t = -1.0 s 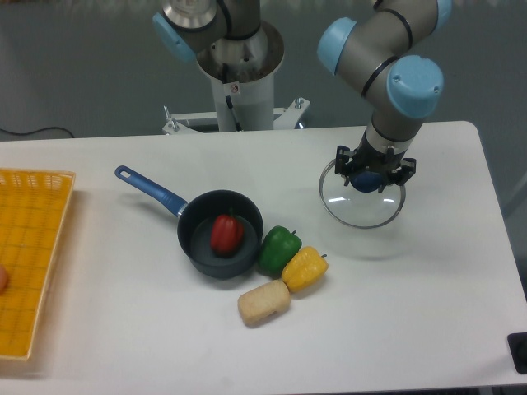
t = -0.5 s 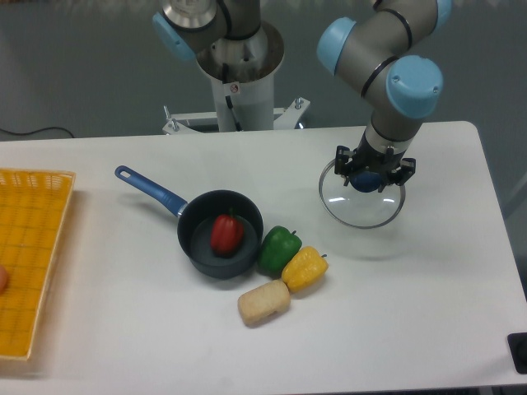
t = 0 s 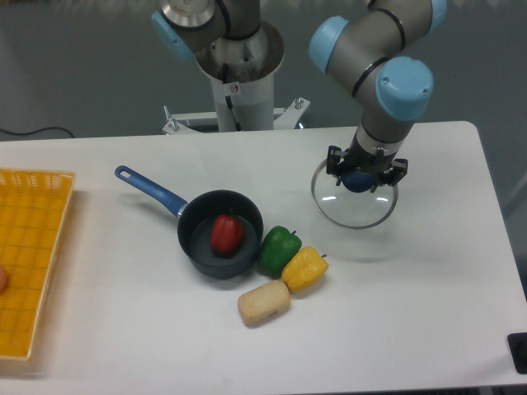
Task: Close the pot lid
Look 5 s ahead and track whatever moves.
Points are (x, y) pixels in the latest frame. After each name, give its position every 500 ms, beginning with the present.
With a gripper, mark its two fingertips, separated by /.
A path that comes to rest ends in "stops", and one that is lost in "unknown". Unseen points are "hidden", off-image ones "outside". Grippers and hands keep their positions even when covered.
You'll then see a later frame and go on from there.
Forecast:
glass pot lid with blue knob: (354, 193) (332, 195) (301, 206) (276, 216) (251, 224) (227, 226) (218, 226) stops
gripper: (371, 188)/(342, 182) (347, 189)/(318, 184) (315, 200)/(285, 195) (291, 209)/(261, 203) (266, 216)/(236, 210) (235, 221)/(206, 214) (228, 220)/(199, 214) stops

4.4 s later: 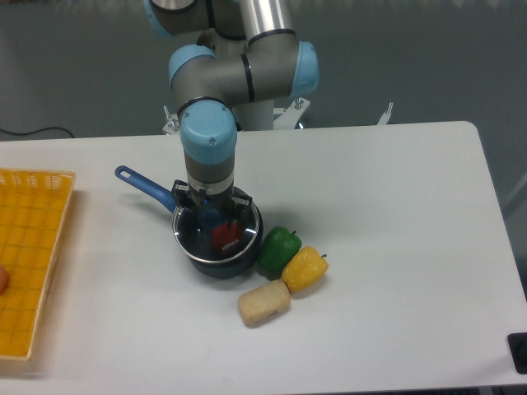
gripper: (227, 222)/(198, 215) (229, 222)/(201, 216) (231, 222)/(203, 216) (231, 226)/(203, 220) (232, 226)/(203, 220) (232, 226)/(204, 220) (234, 226)/(202, 219) (237, 226)/(200, 217) (239, 226)/(195, 215) (251, 223)/(210, 204) (305, 217)/(272, 185)

